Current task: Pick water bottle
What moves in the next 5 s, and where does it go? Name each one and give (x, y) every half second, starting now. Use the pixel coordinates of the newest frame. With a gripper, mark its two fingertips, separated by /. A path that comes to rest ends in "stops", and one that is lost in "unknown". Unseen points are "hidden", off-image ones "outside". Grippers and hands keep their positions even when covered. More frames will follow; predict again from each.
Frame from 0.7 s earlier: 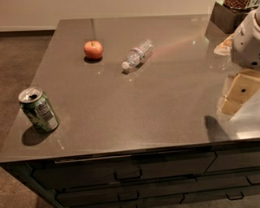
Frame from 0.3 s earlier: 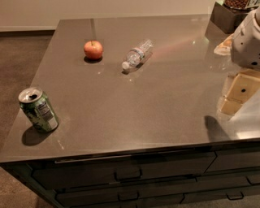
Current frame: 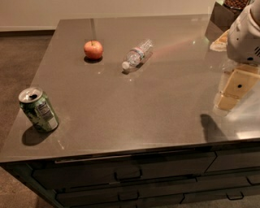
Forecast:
clear plastic water bottle: (138, 54) (138, 54) (138, 54) (138, 54) (138, 54) (138, 54) (138, 54) (138, 54) (138, 54) (137, 53) (136, 49)
robot gripper: (210, 48)/(219, 114) (187, 34)/(200, 95) (162, 25)/(182, 81) (140, 21)/(166, 72) (122, 23)/(157, 67) (110, 34)/(150, 67) (105, 43)/(146, 69) (104, 50)/(144, 70) (107, 51)/(143, 70) (115, 52)/(141, 68) (119, 50)/(137, 63)

